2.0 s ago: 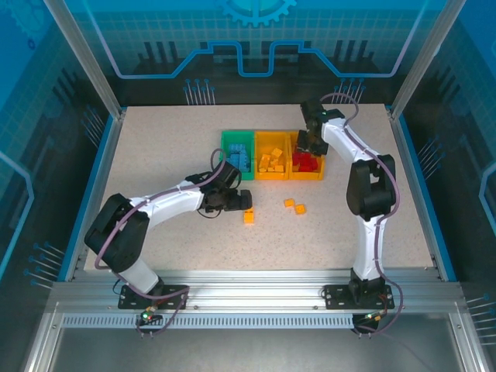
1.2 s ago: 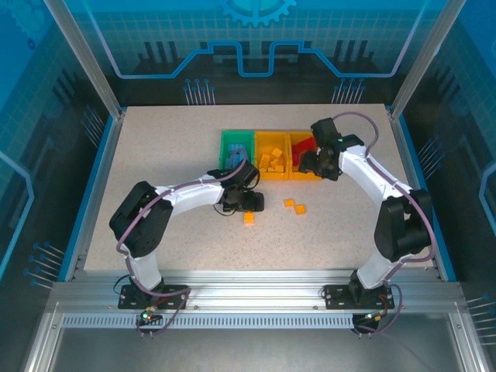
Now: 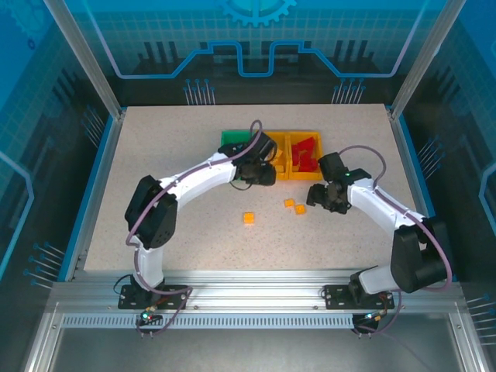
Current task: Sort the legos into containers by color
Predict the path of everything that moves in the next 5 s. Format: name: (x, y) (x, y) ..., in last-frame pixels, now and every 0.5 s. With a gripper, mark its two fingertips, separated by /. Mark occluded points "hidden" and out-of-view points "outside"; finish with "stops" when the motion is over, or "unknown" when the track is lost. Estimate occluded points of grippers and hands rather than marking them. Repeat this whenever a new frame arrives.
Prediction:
orange lego brick: (300, 208) hidden hidden hidden hidden hidden (274, 167) stops
robot's left gripper: (260, 179)/(269, 180) (259, 158)/(268, 158) (256, 156)/(279, 154) (245, 168)/(269, 164) (231, 189)/(255, 185) (232, 208)/(258, 207) (233, 222)/(254, 223) (237, 223)/(247, 224) (230, 221)/(249, 223) (227, 213)/(248, 220) (237, 211)/(244, 214)
robot's right gripper: (313, 201)/(333, 206) (293, 215)/(312, 215) (292, 211)/(308, 210) (296, 207)/(303, 206) (273, 159)/(279, 160) (265, 153)/(283, 159) (281, 164)/(301, 169) (291, 187)/(312, 191) (293, 194)/(314, 197) stops

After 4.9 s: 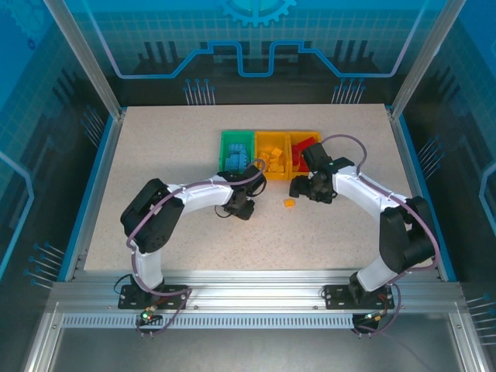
orange lego brick: (289, 202) (289, 202) (289, 202) (289, 202) hidden hidden hidden (277, 159) stops
robot's left gripper: (237, 211)/(243, 214) (250, 187)/(257, 190) (261, 150)/(268, 152) (256, 148)/(279, 148) (249, 152)/(273, 150) (233, 173)/(257, 169) (220, 188)/(244, 183) (213, 197)/(238, 192) (198, 201)/(224, 196) (161, 195)/(188, 188) (149, 184)/(176, 180)
robot's right gripper: (296, 193)/(317, 197) (294, 201)/(315, 205) (284, 208)/(304, 210) (280, 204)/(297, 206) (287, 205)/(296, 206) (286, 203)/(293, 203) (272, 164)/(278, 165) (263, 150)/(280, 154) (285, 157)/(312, 158) (337, 191)/(365, 193) (326, 174)/(353, 173)

